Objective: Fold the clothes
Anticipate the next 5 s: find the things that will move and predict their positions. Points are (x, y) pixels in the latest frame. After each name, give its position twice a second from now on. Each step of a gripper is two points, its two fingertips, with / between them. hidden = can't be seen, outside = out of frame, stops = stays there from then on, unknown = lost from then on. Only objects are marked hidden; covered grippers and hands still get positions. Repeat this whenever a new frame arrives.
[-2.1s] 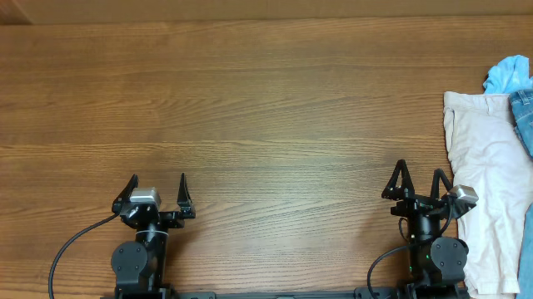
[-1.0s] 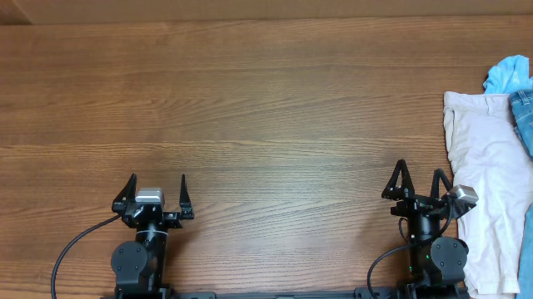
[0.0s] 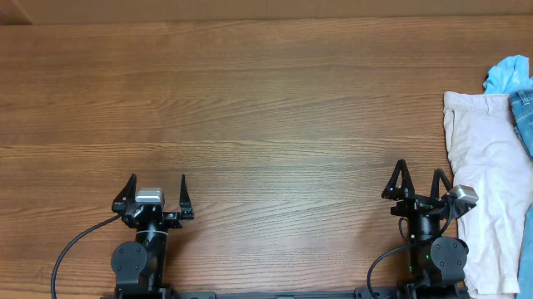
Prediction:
robot's right gripper: (400, 162)/(436, 171) (400, 162)/(436, 171) (395, 163)/(433, 170) (395, 167)/(439, 169) (406, 107)/(460, 110) (522, 27)/outside (517, 61)/outside (521, 89)/outside (509, 103)/outside (509, 110)/outside (520, 114)/outside

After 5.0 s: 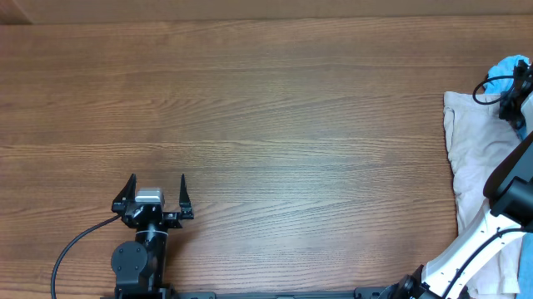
blue jeans: (527, 158) (527, 158) (527, 158) (527, 158) (496, 157) (445, 154) (374, 170) (319, 182) (315, 171) (325, 174) (325, 174)
robot's right gripper: (520, 114)/outside (506, 109)/(530, 105) (511, 111)/outside (526, 108)/(526, 108) outside outside (254, 22)/(254, 22) (177, 85)/(177, 85) (234, 29)/(242, 25) (332, 39)/(380, 29) (394, 72)/(444, 73)

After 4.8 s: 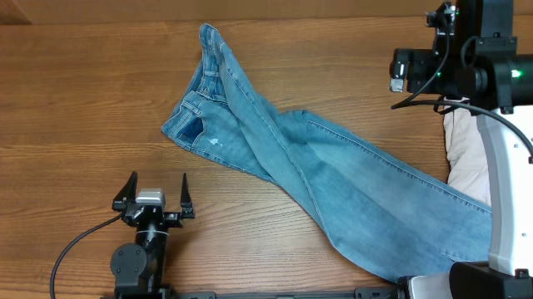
blue jeans: (325, 174) (325, 174) (325, 174) (325, 174) (310, 175) (286, 177) (261, 178) (252, 179) stops
robot's left gripper: (138, 173)/(184, 174) (132, 125)/(181, 128) (174, 128)/(200, 134) (158, 123)/(187, 130) (175, 125)/(183, 127) (124, 155)/(125, 155) (87, 175)/(88, 175) (53, 154)/(94, 134) (103, 121)/(103, 121) (79, 116)/(122, 96) (80, 117)/(123, 96)
robot's right gripper: (391, 71)/(441, 72) (394, 72)/(444, 74) (394, 72)/(444, 74) (394, 72)/(444, 74) (394, 72)/(444, 74) (394, 72)/(444, 74) (394, 72)/(444, 74) (394, 72)/(444, 74) (394, 72)/(444, 74) (368, 80)/(411, 76) (263, 167)/(278, 148)

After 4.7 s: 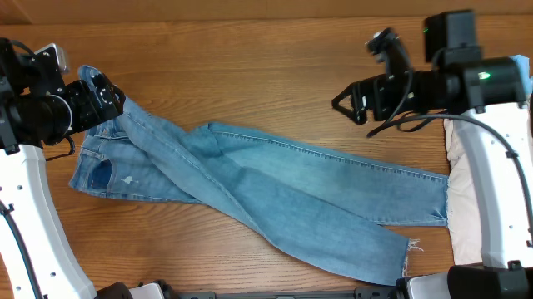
blue jeans: (252, 179) (252, 179) (252, 179) (252, 179) (252, 179) (252, 177) (251, 176) (251, 176) (251, 175) (249, 174) (241, 165)
robot's right gripper: (333, 107)/(361, 96) (237, 205)/(248, 180) (214, 196)/(225, 179) (213, 194)/(222, 180) (217, 191)/(221, 186) (223, 168)/(223, 168) (215, 178)/(223, 167) (213, 191)/(220, 182) (206, 191)/(218, 173) (212, 187)/(216, 181) (213, 149)/(213, 149)

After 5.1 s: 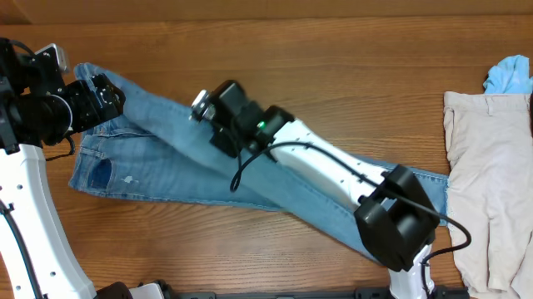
blue jeans: (239, 164) (232, 154) (229, 149) (229, 149) (229, 149) (229, 149) (229, 149) (233, 147) (240, 139) (243, 130) (245, 131)
robot's right gripper: (221, 130)/(221, 130) (214, 79)/(214, 79) (305, 77)/(342, 59) (349, 156)/(364, 156) (311, 189)/(321, 186) (311, 182)/(321, 179) (308, 190)/(317, 187) (315, 159)/(315, 159) (369, 72)/(369, 72) (389, 31)/(418, 28) (388, 54)/(388, 54)

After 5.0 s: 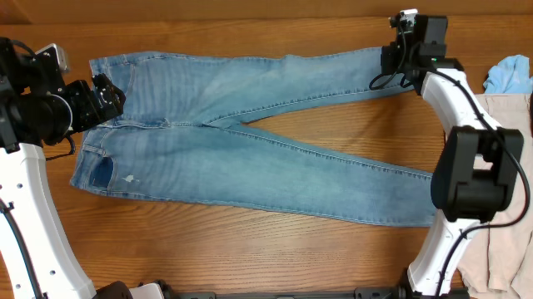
blue jeans: (245, 131) (248, 133) (252, 134) (254, 135) (254, 135) (254, 135) (254, 135) (254, 131) (255, 121) stops
robot's left gripper: (80, 117)/(123, 96) (80, 117)/(123, 96) (80, 117)/(123, 96) (80, 117)/(123, 96) (80, 117)/(123, 96) (80, 117)/(123, 96) (80, 117)/(123, 96) (80, 117)/(123, 96) (80, 117)/(123, 96) (71, 96)/(115, 78) (104, 138)/(134, 124)
robot's right gripper: (390, 52)/(390, 52) (389, 90)/(389, 90) (416, 88)/(422, 89) (454, 112)/(454, 112) (443, 155)/(443, 155) (479, 152)/(479, 152) (401, 162)/(401, 163) (392, 154)/(392, 155) (397, 131)/(404, 134) (380, 91)/(412, 106) (379, 91)/(412, 106)

